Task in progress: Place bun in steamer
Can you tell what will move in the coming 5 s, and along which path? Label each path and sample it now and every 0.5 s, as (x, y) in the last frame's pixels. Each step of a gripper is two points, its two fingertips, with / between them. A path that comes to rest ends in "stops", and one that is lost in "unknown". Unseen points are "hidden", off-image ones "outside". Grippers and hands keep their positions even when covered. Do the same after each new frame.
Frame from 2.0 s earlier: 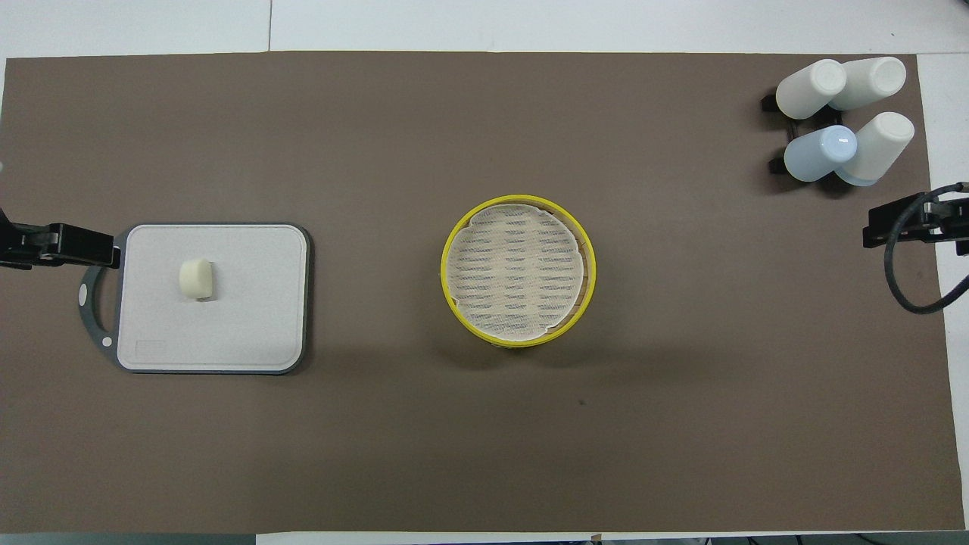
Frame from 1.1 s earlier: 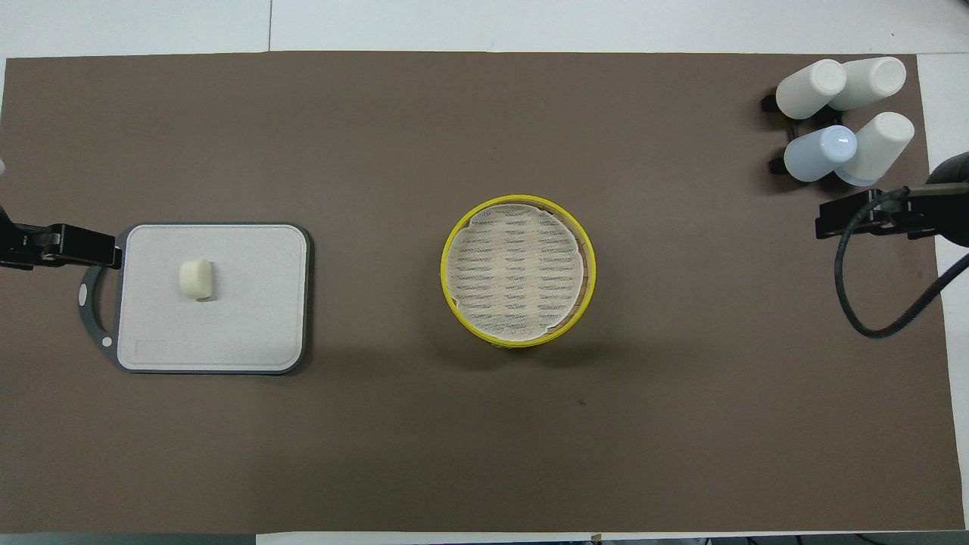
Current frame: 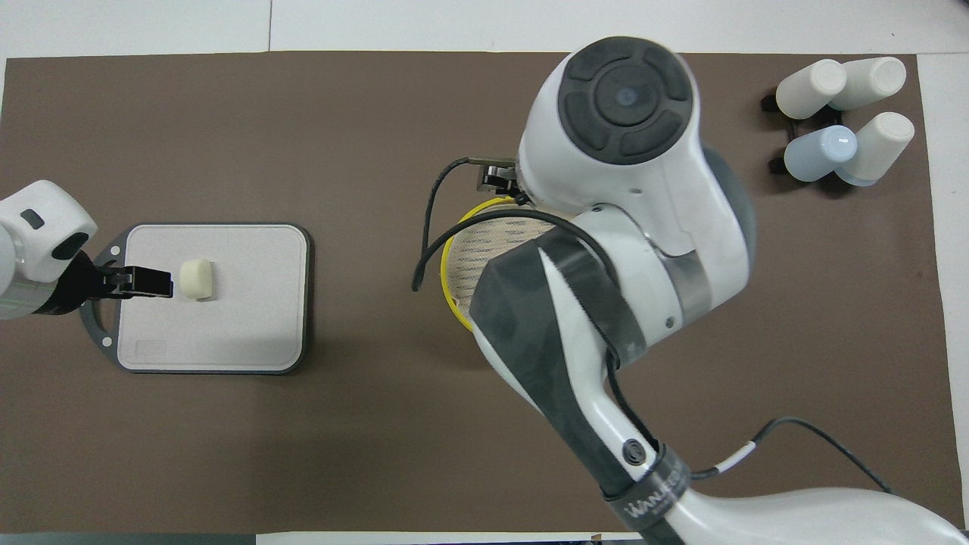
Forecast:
small white bun: (197, 279) (197, 279) (197, 279) (197, 278) (195, 276) (207, 242) (404, 232) hidden hidden (498, 271) (498, 271)
yellow-rimmed steamer lid: (518, 269) (518, 269) (518, 269) (518, 270) (519, 272) (562, 253) hidden (772, 188) (760, 191) (725, 193) hidden
robot's left gripper: (196, 287)/(135, 290) (213, 281)/(158, 285) (218, 278)/(166, 284) (208, 277)/(184, 280) (205, 273)/(184, 275) (214, 231)/(191, 237) (413, 219)/(391, 229) (501, 259)/(479, 265) (515, 267)/(482, 274) (477, 238)/(422, 256) (259, 205)/(193, 229)
robot's right gripper: (518, 218)/(449, 208) (482, 260)/(421, 255) (475, 273)/(415, 273) (460, 285)/(428, 286) (445, 284)/(439, 284) (484, 250)/(478, 251) (684, 184)/(676, 185) (702, 195)/(695, 195) (697, 197)/(691, 198) (669, 193)/(662, 193) (482, 228)/(476, 227)

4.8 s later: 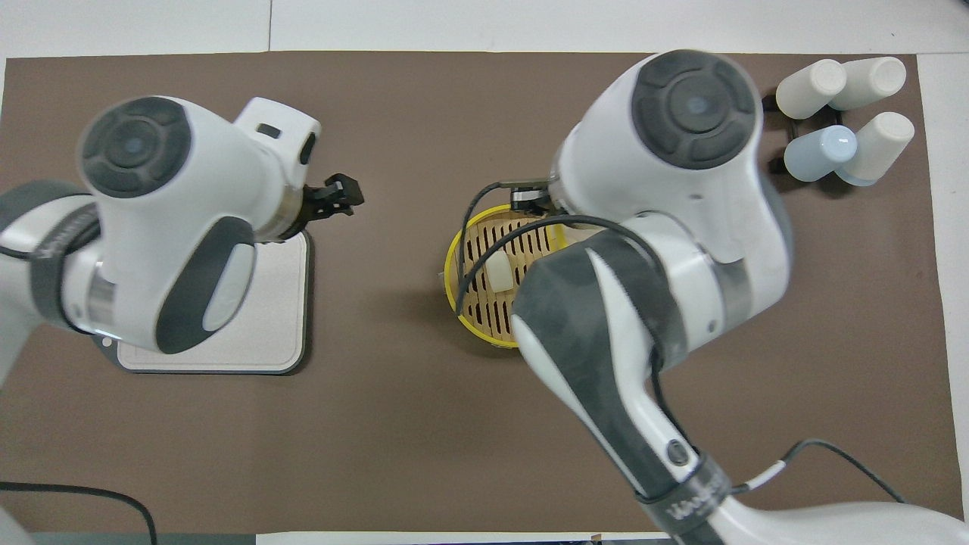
robot's left gripper: (340, 206)/(278, 232) (192, 222)/(121, 238) (147, 252)/(71, 264) (146, 256)/(70, 267) (134, 243)/(55, 255) (133, 240)/(54, 252) (131, 240)/(51, 252) (125, 240)/(45, 252) (125, 243)/(45, 255) (123, 251)/(42, 263) (123, 252)/(42, 264)
robot's right gripper: (553, 211)/(546, 211) (447, 258)/(441, 257) (449, 261)/(443, 260) (449, 261)/(443, 260) (450, 260)/(444, 259) (447, 257)/(441, 256) (460, 261)/(431, 256) (536, 209)/(472, 196) (803, 198)/(722, 189) (869, 226)/(782, 226) (901, 209)/(814, 213)

